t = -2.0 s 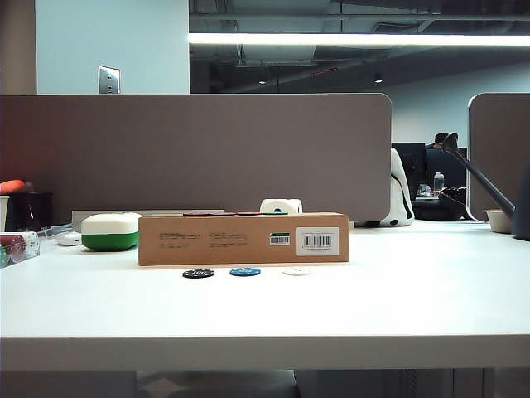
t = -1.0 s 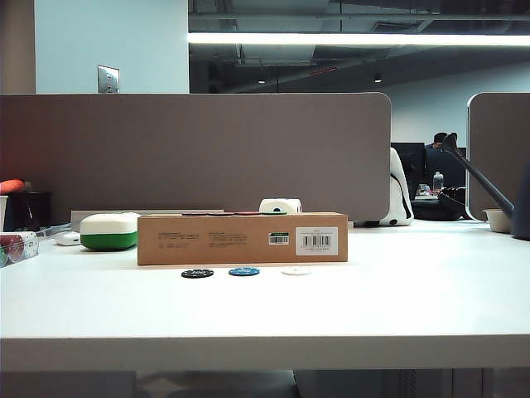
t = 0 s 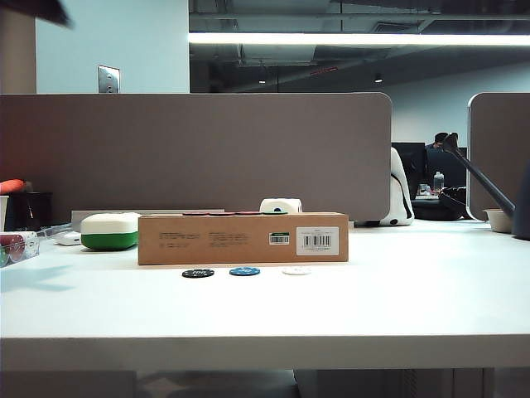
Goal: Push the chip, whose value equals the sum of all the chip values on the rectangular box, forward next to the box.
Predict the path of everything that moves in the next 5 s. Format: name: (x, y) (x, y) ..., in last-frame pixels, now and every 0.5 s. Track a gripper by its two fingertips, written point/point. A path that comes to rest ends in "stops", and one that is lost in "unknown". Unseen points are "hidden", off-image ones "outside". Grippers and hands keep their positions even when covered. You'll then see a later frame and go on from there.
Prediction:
robot's left gripper: (72, 27)/(72, 27) (169, 143)/(169, 143) (211, 157)/(211, 157) (202, 174)/(202, 174) stops
robot's right gripper: outside outside outside outside outside outside outside outside outside outside (280, 156)/(280, 156)

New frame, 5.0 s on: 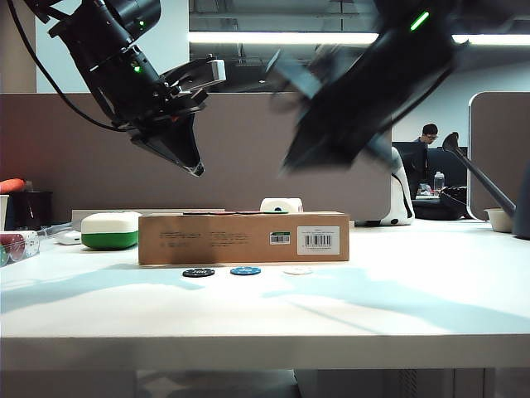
robot's right gripper: (273, 166)/(273, 166) (221, 272)/(221, 272) (234, 272)/(234, 272) (239, 268)/(239, 268) (228, 266)/(228, 266) (228, 266)/(228, 266) (233, 264)/(233, 264) (229, 262)/(229, 262) (225, 197)/(225, 197) (282, 180)/(282, 180) (373, 104)/(373, 104)

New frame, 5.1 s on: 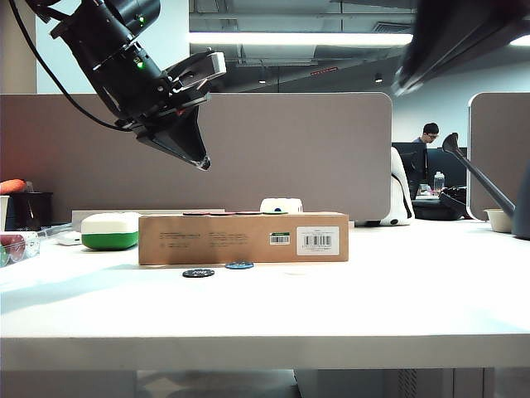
robot's left gripper: (209, 167)/(209, 167) (200, 93)/(200, 93) outside outside outside outside outside stops
robot's right gripper: (393, 81)/(393, 81) (505, 38)/(505, 38) outside stops

